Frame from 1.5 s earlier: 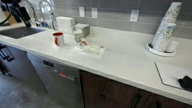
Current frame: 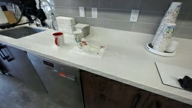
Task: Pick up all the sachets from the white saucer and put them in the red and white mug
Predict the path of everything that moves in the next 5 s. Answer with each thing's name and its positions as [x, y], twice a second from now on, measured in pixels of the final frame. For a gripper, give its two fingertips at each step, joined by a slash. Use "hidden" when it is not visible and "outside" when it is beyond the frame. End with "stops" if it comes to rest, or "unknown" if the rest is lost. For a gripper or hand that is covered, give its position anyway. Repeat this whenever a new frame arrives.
gripper: [45, 26]/[34, 24] [66, 25]/[55, 25] [79, 27]/[67, 28] [82, 29]/[71, 30] [82, 31]/[71, 31] [84, 38]/[74, 39] [85, 41]/[75, 42] [86, 41]/[77, 43] [87, 44]/[78, 46] [87, 43]/[79, 45] [86, 44]/[81, 45]

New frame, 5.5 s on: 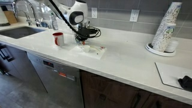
red and white sachets: [83, 43] [75, 36] [67, 29] [54, 26] [54, 26] [52, 27] [51, 28] [51, 29] [54, 29] [56, 30] [58, 30]
gripper: [83, 44]/[83, 44] [81, 39]/[81, 39] [67, 32]/[67, 32] [54, 29]/[54, 29] [54, 29]/[54, 29] [52, 29]/[52, 29] [50, 30]/[50, 30] [51, 30]/[50, 30] [54, 30]/[54, 30] [56, 31]/[55, 31] [57, 29]/[57, 29]

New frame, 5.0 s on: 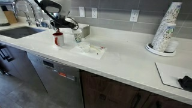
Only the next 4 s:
red and white sachets: [58, 30] [58, 32] [58, 34] [58, 34] stops
gripper: [57, 29]/[57, 29] [57, 31]/[57, 31] [58, 32]/[57, 32] [58, 31]/[58, 31] [59, 30]/[55, 30] [62, 28]/[53, 29] [60, 22]/[49, 22] [63, 17]/[51, 17] [67, 16]/[54, 17]

